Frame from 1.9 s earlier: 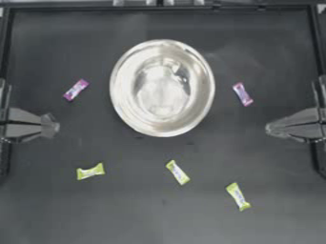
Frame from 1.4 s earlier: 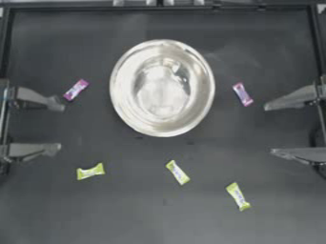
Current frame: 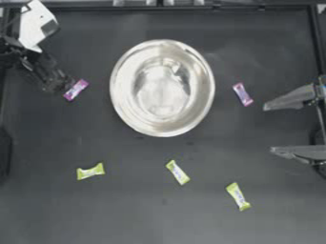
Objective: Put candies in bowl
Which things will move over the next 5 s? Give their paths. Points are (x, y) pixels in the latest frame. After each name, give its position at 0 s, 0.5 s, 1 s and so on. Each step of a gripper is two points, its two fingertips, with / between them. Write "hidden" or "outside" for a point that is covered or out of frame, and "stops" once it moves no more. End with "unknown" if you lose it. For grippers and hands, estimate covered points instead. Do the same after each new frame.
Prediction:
purple wrapped candy: (76, 90) (76, 90) (76, 90) (77, 90) (79, 92) (81, 94) (82, 92) (94, 68) (135, 77) (159, 85) (176, 91)
left gripper: (74, 81)/(67, 89) (75, 88)/(68, 95) (79, 90)/(75, 98) (80, 91)/(80, 100) (80, 92)/(82, 99) (81, 93)/(84, 98) (82, 90)/(85, 94) (92, 65)/(96, 71) (135, 74)/(138, 79) (149, 66)/(155, 84) (153, 54)/(162, 87)

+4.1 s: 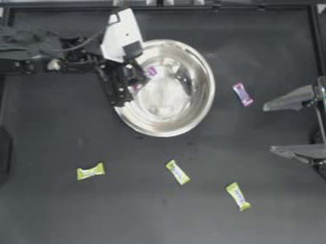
purple wrapped candy: (143, 79) (162, 86) (176, 91) stops
left gripper: (143, 77)/(146, 81) (151, 64)/(157, 84) (146, 53)/(156, 87) (104, 55)/(117, 97) (84, 83)/(87, 122) (82, 88)/(84, 124) (81, 90)/(84, 125) stops
right gripper: (263, 108)/(270, 149) (263, 109)/(270, 149) (262, 110)/(269, 150) (261, 110)/(268, 150) (262, 109)/(267, 147) (265, 77)/(259, 103) (261, 64)/(256, 76) (256, 70)/(251, 78) (251, 77)/(242, 85) (246, 85)/(234, 92) (247, 87)/(233, 95)

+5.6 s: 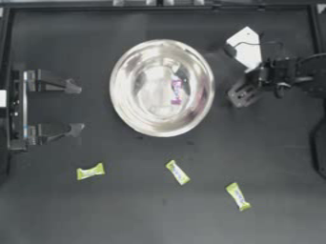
purple wrapped candy: hidden hidden (245, 89) (245, 64) (207, 71) (176, 76) (153, 93) (147, 98) stops
left gripper: (81, 91)/(84, 125) (81, 91)/(84, 125) (81, 91)/(84, 125) (82, 91)/(84, 125) (82, 91)/(85, 125) (84, 92)/(86, 126) (84, 93)/(87, 128) (84, 94)/(87, 128) (85, 108)/(87, 140) (86, 127)/(87, 156) (88, 145)/(87, 171)
right gripper: (246, 90)/(232, 97) (246, 89)/(236, 94) (246, 87)/(240, 91) (247, 62)/(240, 65) (208, 69)/(203, 72) (184, 64)/(172, 83) (191, 59)/(175, 85) (228, 66)/(221, 98) (249, 74)/(245, 107) (263, 81)/(261, 114) (277, 89)/(277, 121)

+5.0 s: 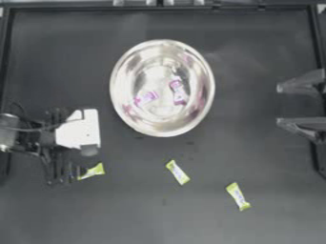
green wrapped candy: (91, 172) (91, 172) (91, 172) (91, 172) (91, 172) (92, 172) (94, 172) (109, 152) (130, 95) (150, 63) (163, 71)
left gripper: (88, 145)/(87, 171) (89, 156)/(88, 182) (91, 161)/(90, 186) (93, 163)/(92, 187) (94, 163)/(94, 186) (94, 165)/(94, 182) (94, 169)/(95, 177) (108, 149)/(109, 155) (129, 92)/(131, 98) (149, 60)/(152, 67) (150, 50)/(162, 76)

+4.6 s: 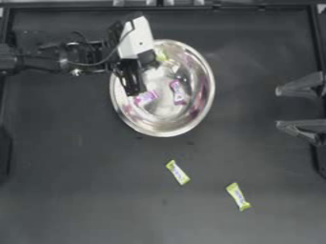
green wrapped candy: (155, 59) (167, 75) stops
left gripper: (155, 57)/(158, 64) (148, 47)/(164, 80) (137, 52)/(148, 86) (104, 73)/(111, 106) (83, 83)/(88, 116) (75, 85)/(80, 117) (71, 87)/(75, 119) (69, 88)/(73, 120) stops
right gripper: (276, 91)/(276, 124) (276, 91)/(276, 124) (276, 90)/(274, 120) (282, 88)/(276, 116) (285, 105)/(280, 123) (278, 136)/(271, 149) (265, 165)/(250, 179) (253, 185)/(233, 199) (248, 190)/(226, 204) (247, 191)/(225, 204) (246, 192)/(225, 204)

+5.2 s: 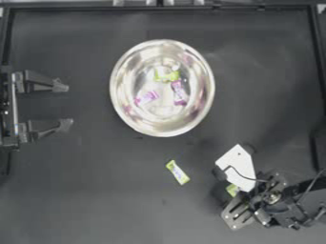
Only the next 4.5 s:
green wrapped candy: (238, 197) (238, 197) (237, 197) (238, 194) (229, 171) (207, 119) (182, 80) (174, 74) (174, 78) (173, 81)
right gripper: (246, 193)/(227, 204) (242, 195)/(233, 201) (240, 196)/(234, 199) (240, 193)/(234, 197) (232, 169)/(226, 173) (209, 117)/(204, 120) (184, 79)/(178, 82) (180, 71)/(171, 80) (185, 73)/(172, 90) (190, 75)/(173, 100)

